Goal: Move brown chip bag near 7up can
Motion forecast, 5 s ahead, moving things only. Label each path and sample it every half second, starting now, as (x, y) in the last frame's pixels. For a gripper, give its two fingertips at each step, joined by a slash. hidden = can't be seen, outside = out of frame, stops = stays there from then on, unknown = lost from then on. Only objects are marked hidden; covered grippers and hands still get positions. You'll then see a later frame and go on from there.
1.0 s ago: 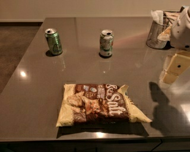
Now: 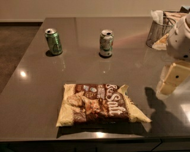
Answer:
brown chip bag: (99, 105) (99, 105) (99, 105) (99, 105) (99, 105) (100, 102) (101, 92) (103, 80) (104, 68) (110, 63) (113, 60)
robot gripper: (152, 47)/(161, 97) (139, 62)/(151, 119) (123, 73)/(136, 133) (111, 78)/(121, 132) (106, 83)/(114, 126) (108, 87)/(114, 111) (110, 81)/(114, 98) (112, 71)/(114, 84) (114, 61)/(115, 70) (119, 56)/(120, 66) (121, 53)/(122, 62)

